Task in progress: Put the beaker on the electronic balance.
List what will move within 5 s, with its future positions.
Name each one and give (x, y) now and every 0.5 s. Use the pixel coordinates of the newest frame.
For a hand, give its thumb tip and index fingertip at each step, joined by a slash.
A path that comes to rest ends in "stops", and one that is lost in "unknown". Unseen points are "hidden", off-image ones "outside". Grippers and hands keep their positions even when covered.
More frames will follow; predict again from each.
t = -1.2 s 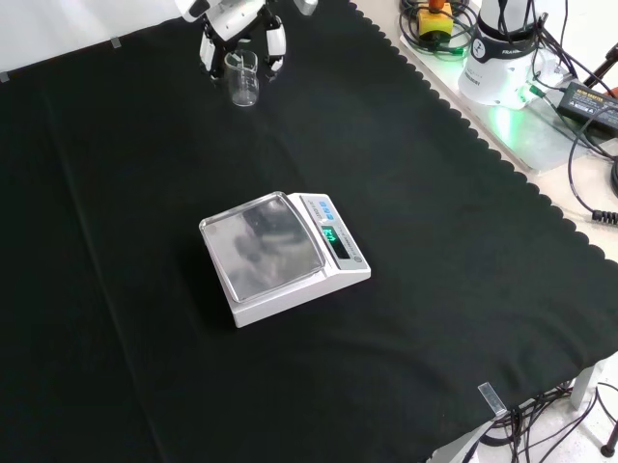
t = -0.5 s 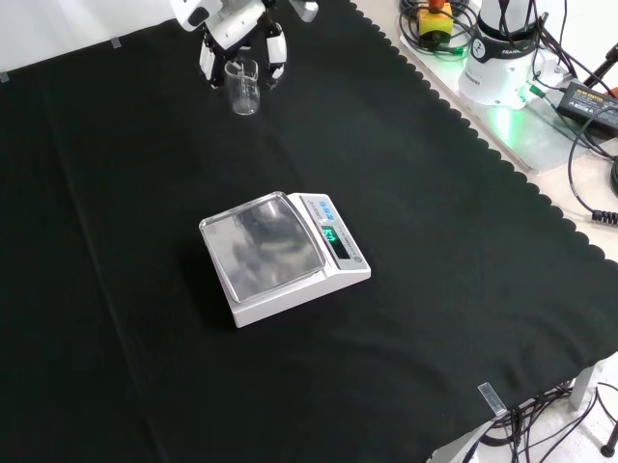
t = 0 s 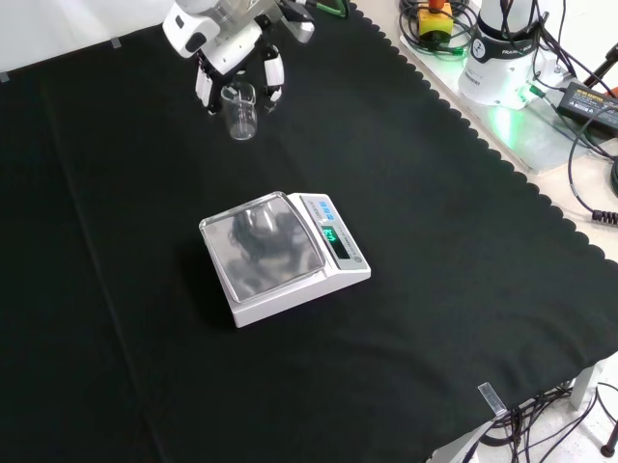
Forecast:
clear glass beaker: (239, 111) (237, 143) (246, 176) (259, 206) (264, 224) (267, 233) stops
white five-fingered robot hand: (267, 110)/(216, 119) (267, 140)/(212, 152) (275, 172)/(225, 189) (282, 199)/(239, 219) (286, 216)/(245, 238) (289, 225)/(248, 246) (291, 227)/(249, 244) (294, 228)/(249, 242) (307, 234)/(245, 246) (312, 229)/(231, 242) (310, 202)/(224, 210)

